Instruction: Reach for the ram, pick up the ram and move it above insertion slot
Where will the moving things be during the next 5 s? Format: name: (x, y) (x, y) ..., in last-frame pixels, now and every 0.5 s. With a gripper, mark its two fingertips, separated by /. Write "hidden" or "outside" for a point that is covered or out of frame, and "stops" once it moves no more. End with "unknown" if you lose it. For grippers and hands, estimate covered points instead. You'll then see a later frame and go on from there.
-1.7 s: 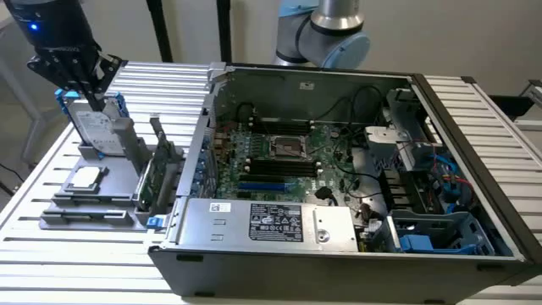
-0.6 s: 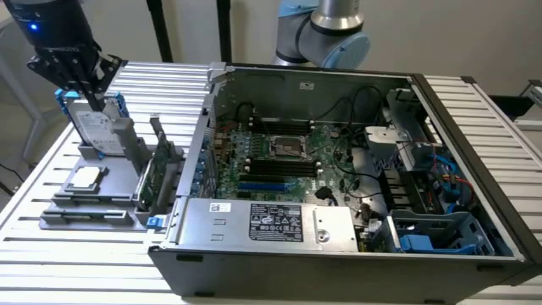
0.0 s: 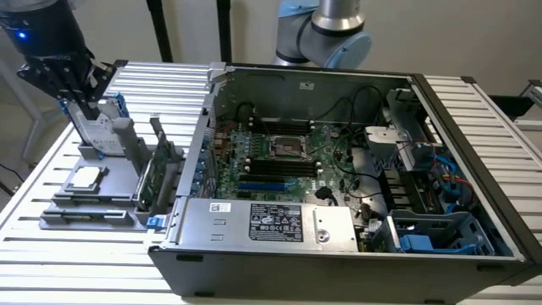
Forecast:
gripper: (97, 116)/(97, 116) (90, 125)/(89, 125) (81, 135)/(80, 135) (72, 147)/(71, 147) (64, 158)/(64, 158) (62, 161)/(62, 161) (62, 161)/(61, 161) (60, 158)/(59, 158) stops

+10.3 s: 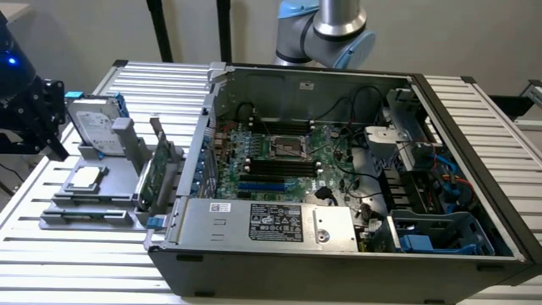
gripper: (62, 159)/(62, 159) (63, 159)/(62, 160) (62, 160)/(62, 160) (62, 160)/(62, 160) (63, 158)/(61, 163) (66, 156)/(59, 170) (69, 160)/(62, 175) (72, 164)/(65, 179) (74, 168)/(67, 183) (75, 173)/(69, 187) (75, 177)/(68, 192)

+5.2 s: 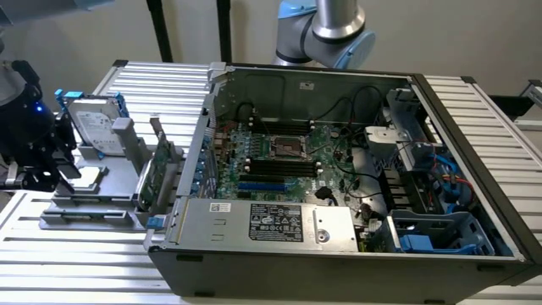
gripper: (75, 179)/(69, 193) (76, 183)/(70, 198) (77, 189)/(71, 203) (79, 194)/(72, 209) (81, 198)/(75, 212) (83, 201)/(77, 215) (85, 204)/(79, 218) (87, 207)/(82, 221) (89, 209)/(84, 224) stops

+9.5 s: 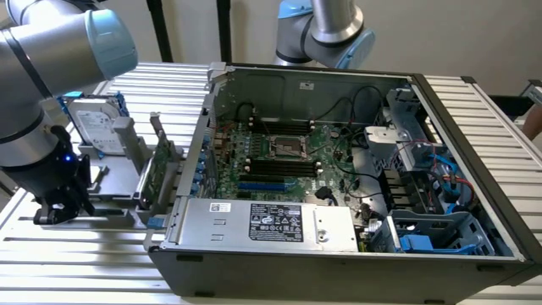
green RAM module: (84, 213) (82, 210) (80, 205) (77, 200) (77, 193) (81, 184) (90, 175) (99, 165) (109, 156) (118, 146) (132, 141)
gripper: (88, 215)/(87, 217) (87, 213)/(86, 215) (85, 209)/(84, 211) (81, 203)/(80, 205) (79, 196)/(78, 198) (83, 187)/(82, 190) (92, 179)/(91, 181) (102, 169)/(101, 171) (113, 159)/(112, 161) (125, 148)/(124, 150) (140, 141)/(139, 143)

